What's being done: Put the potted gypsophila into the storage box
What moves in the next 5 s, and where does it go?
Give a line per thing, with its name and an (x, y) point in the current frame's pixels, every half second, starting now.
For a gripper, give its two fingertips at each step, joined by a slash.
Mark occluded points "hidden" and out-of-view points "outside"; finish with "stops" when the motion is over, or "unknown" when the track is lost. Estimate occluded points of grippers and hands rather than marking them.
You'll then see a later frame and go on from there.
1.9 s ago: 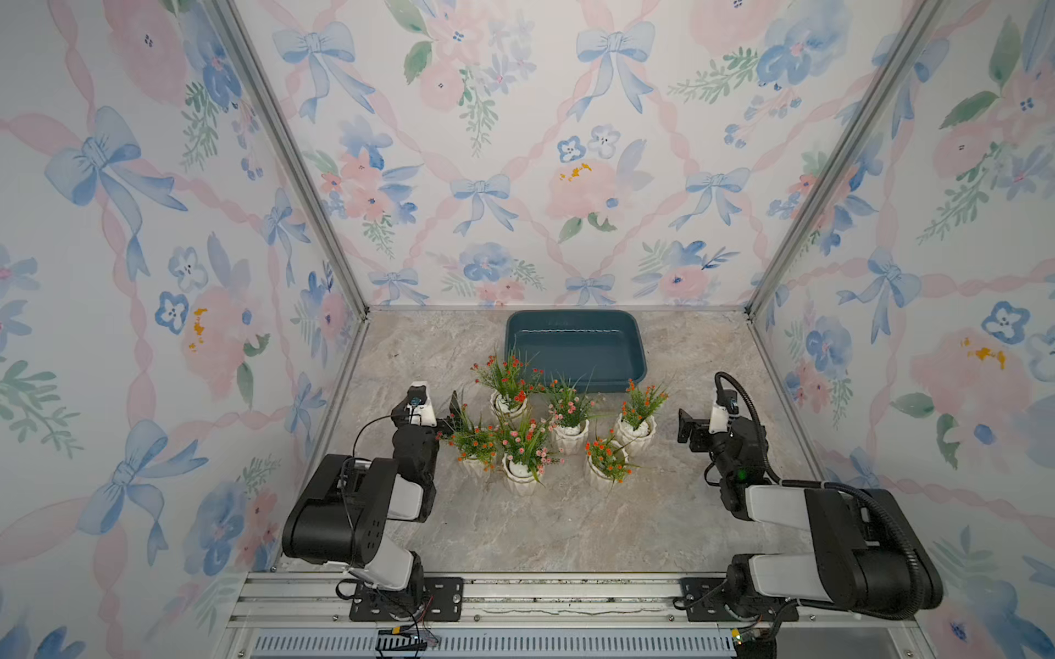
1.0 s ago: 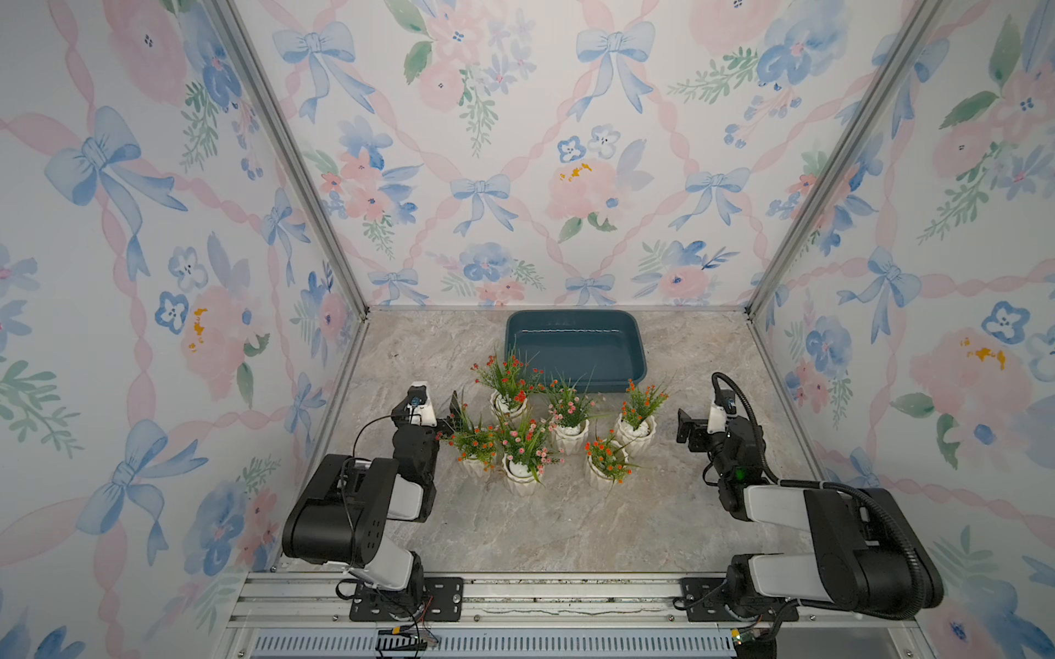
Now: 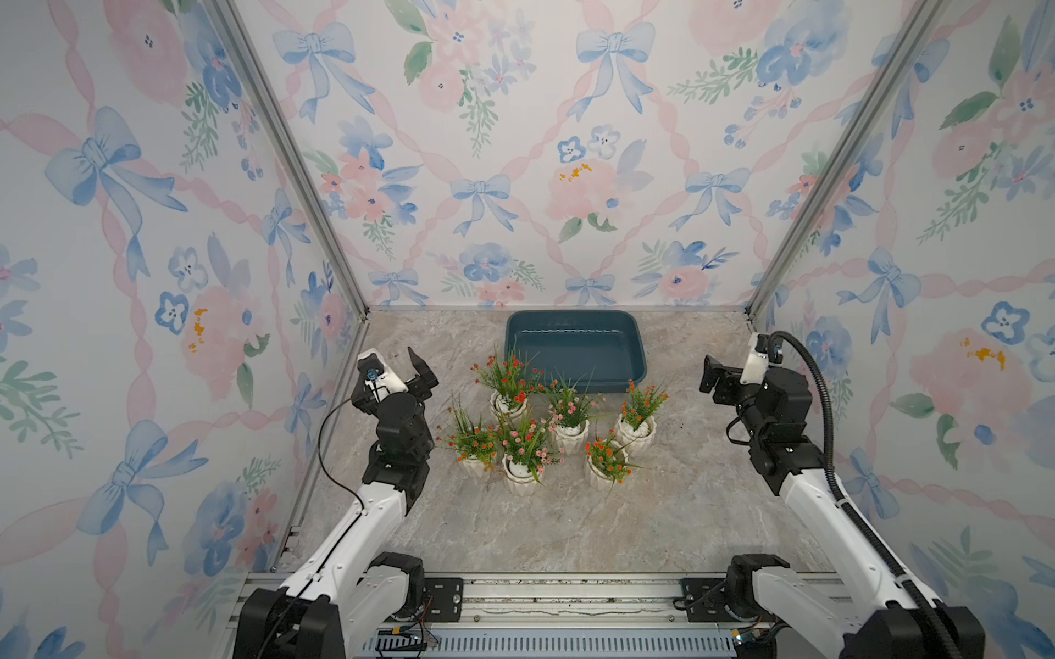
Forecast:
robot's left gripper: (366, 371)/(410, 349) (351, 334)/(401, 311) (386, 339)/(430, 324) (391, 349)/(433, 333) (398, 359)/(437, 345) stops
robot's right gripper: (706, 358)/(751, 364) (719, 352)/(762, 369) (693, 388)/(732, 407) (657, 405)/(687, 420) (646, 421)/(671, 432) (648, 423)/(664, 430) stops

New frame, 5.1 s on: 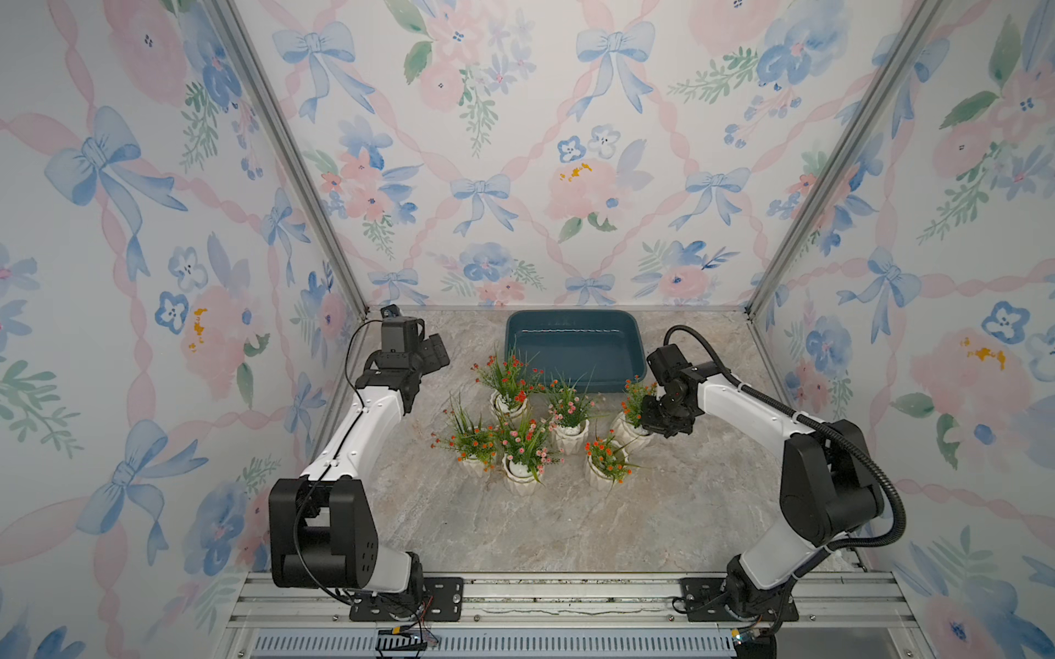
white pot with orange flowers: (635, 420) (631, 418) (630, 394) (623, 354) (621, 321) (615, 313) (615, 316) (612, 331) stops
robot's right gripper: (649, 429)/(654, 430) (649, 426)/(653, 427) (647, 402)/(652, 403) (642, 357)/(647, 358) (642, 326)/(647, 327) (628, 323)/(632, 325) (626, 327)/(630, 330) stops

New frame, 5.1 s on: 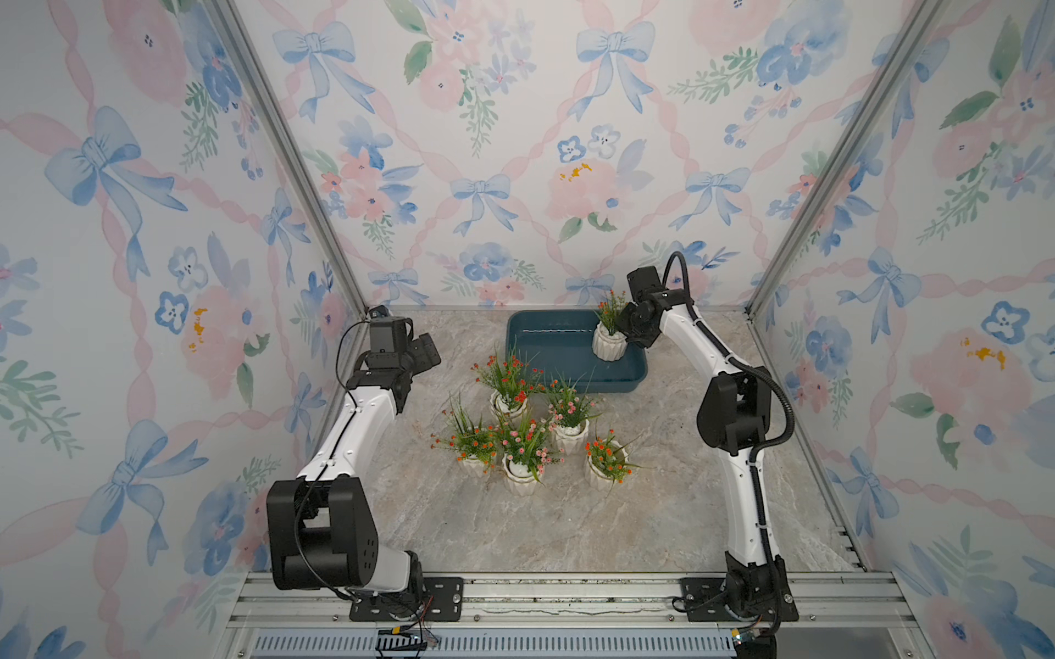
robot's left gripper: (391, 360)/(429, 345) (391, 361)/(429, 345) (390, 361)/(429, 344) (405, 356)/(447, 343) (406, 379)/(450, 366) stops
robot's right gripper: (620, 328)/(634, 338) (606, 316)/(636, 333) (617, 349)/(656, 359) (635, 402)/(674, 402) (623, 441)/(648, 433) (614, 456)/(635, 448) (615, 456)/(631, 449) (615, 458)/(627, 452) (617, 456)/(623, 453) (616, 451)/(622, 447) (613, 423)/(620, 419)

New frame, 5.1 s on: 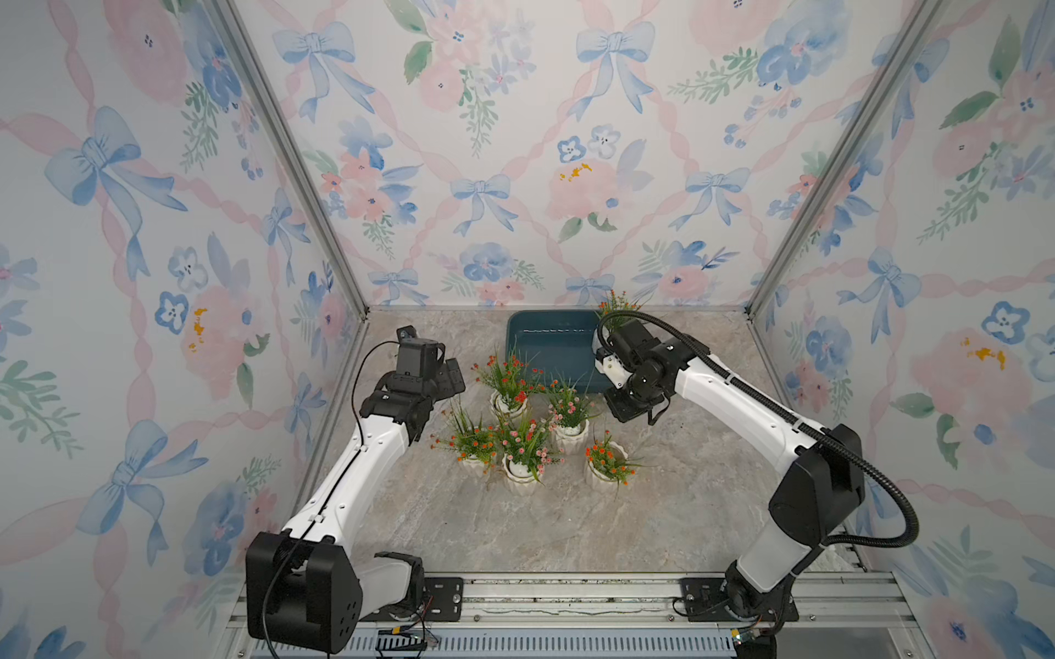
white pot with red-orange flowers: (608, 465) (608, 465) (608, 465) (608, 465) (605, 465) (605, 461) (608, 443) (609, 392) (613, 359) stops
robot's right gripper: (614, 414)/(621, 411) (618, 407)/(635, 401) (617, 451)/(638, 443) (614, 454)/(632, 446) (616, 456)/(625, 452) (618, 454)/(622, 453) (621, 434)/(625, 432) (621, 369)/(625, 367) (634, 352)/(638, 351) stops

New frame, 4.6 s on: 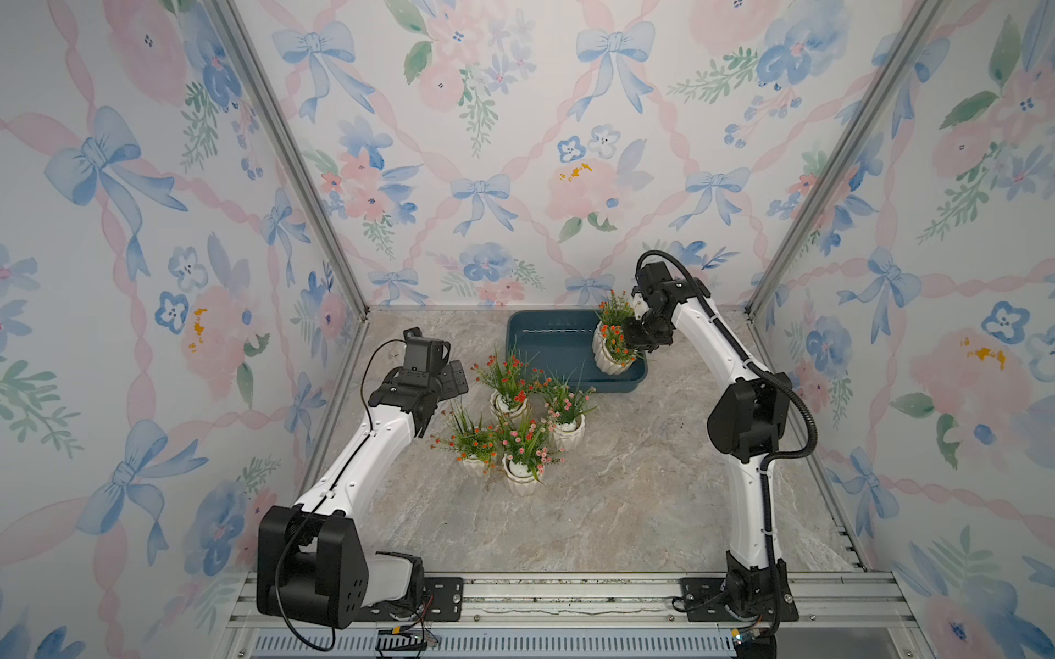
robot's left gripper: (414, 387)/(456, 374) (416, 388)/(457, 376) (416, 389)/(457, 377) (416, 388)/(457, 376) (416, 386)/(457, 374) (409, 379)/(451, 366) (421, 383)/(462, 377) (425, 402)/(464, 392) (388, 465)/(420, 434) (386, 481)/(413, 445) (422, 494)/(443, 465)
robot's right gripper: (631, 347)/(635, 347) (628, 354)/(632, 354) (627, 358)/(631, 358) (624, 355)/(634, 356) (625, 339)/(641, 340) (636, 336)/(678, 334) (609, 400)/(650, 393) (593, 410)/(630, 408) (600, 422)/(636, 422) (608, 425)/(643, 427) (608, 423)/(642, 425)

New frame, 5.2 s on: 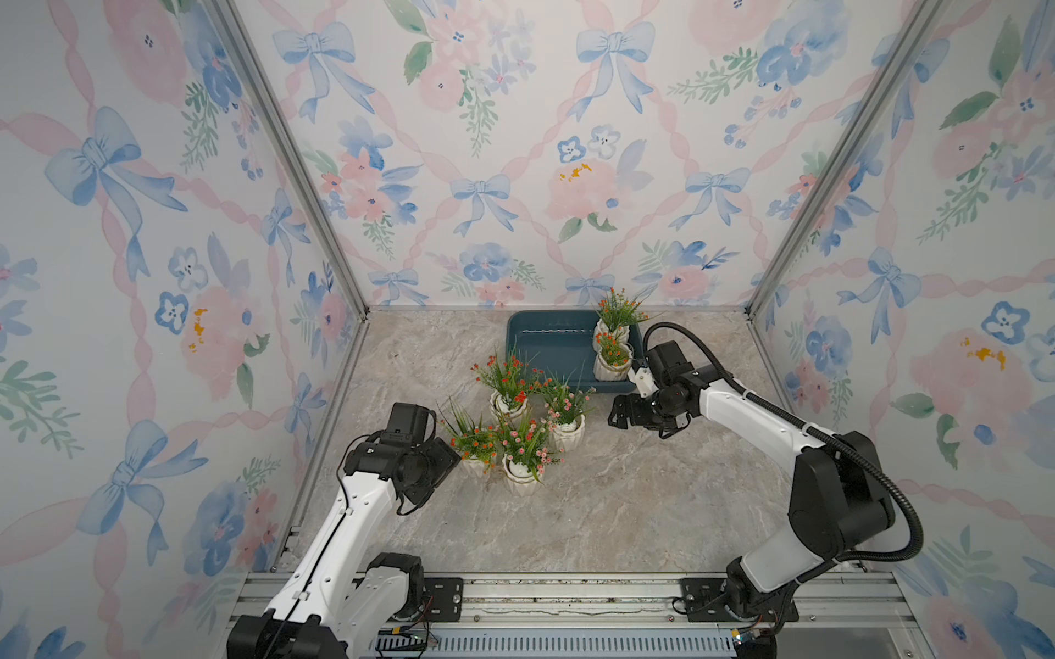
white pot with orange flowers: (475, 445) (475, 445) (475, 445) (476, 445) (477, 445) (479, 443) (481, 442) (480, 442) (480, 435) (485, 405) (499, 364)
robot's left gripper: (434, 489)/(456, 461) (442, 473)/(461, 448) (447, 470)/(464, 451) (453, 460)/(466, 447) (457, 455)/(466, 447) (460, 451)/(466, 446) (458, 449)/(461, 447) (458, 450)/(461, 448) (457, 449)/(459, 447) (456, 414)/(459, 413) (464, 371)/(467, 370)

